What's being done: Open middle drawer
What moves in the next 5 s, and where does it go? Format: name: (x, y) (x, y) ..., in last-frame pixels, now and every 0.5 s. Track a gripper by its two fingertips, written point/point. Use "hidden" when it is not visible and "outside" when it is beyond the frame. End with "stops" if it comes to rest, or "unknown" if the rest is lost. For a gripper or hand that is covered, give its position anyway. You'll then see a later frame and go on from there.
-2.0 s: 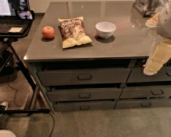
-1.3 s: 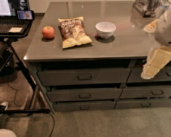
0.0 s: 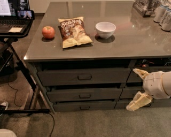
robot gripper: (134, 70)/(128, 109) (131, 75)/(125, 112) (124, 85)/(119, 119) (117, 90)/(114, 121) (111, 92)/(111, 119) (111, 90)/(110, 118) (110, 87)/(108, 112) (110, 85)/(107, 109) (109, 83)/(105, 105) (107, 85)/(103, 102) (105, 88)/(103, 99)

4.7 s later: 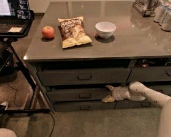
gray drawer with metal handle: (84, 94) (84, 96) (84, 97) (84, 98) (84, 99) (84, 99) (84, 100) (84, 101) (84, 102) stops
robot gripper: (106, 86)/(102, 100) (105, 89)/(104, 98) (105, 91)/(104, 98) (105, 93)/(104, 100) (105, 94)/(104, 101) (106, 93)/(104, 108) (106, 95)/(104, 108) (106, 99)/(105, 107) (106, 103)/(106, 110) (106, 105)/(106, 113) (106, 106)/(106, 113)

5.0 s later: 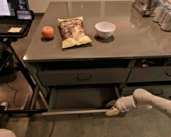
robot gripper: (106, 106)/(106, 113) (106, 106)/(106, 114) (106, 105)/(105, 118) (107, 102)/(105, 123) (107, 99)/(105, 128) (108, 100)/(106, 117) (108, 102)/(107, 106) (108, 100)/(108, 102) (108, 100)/(108, 101) (107, 99)/(107, 101) (106, 100)/(106, 102)

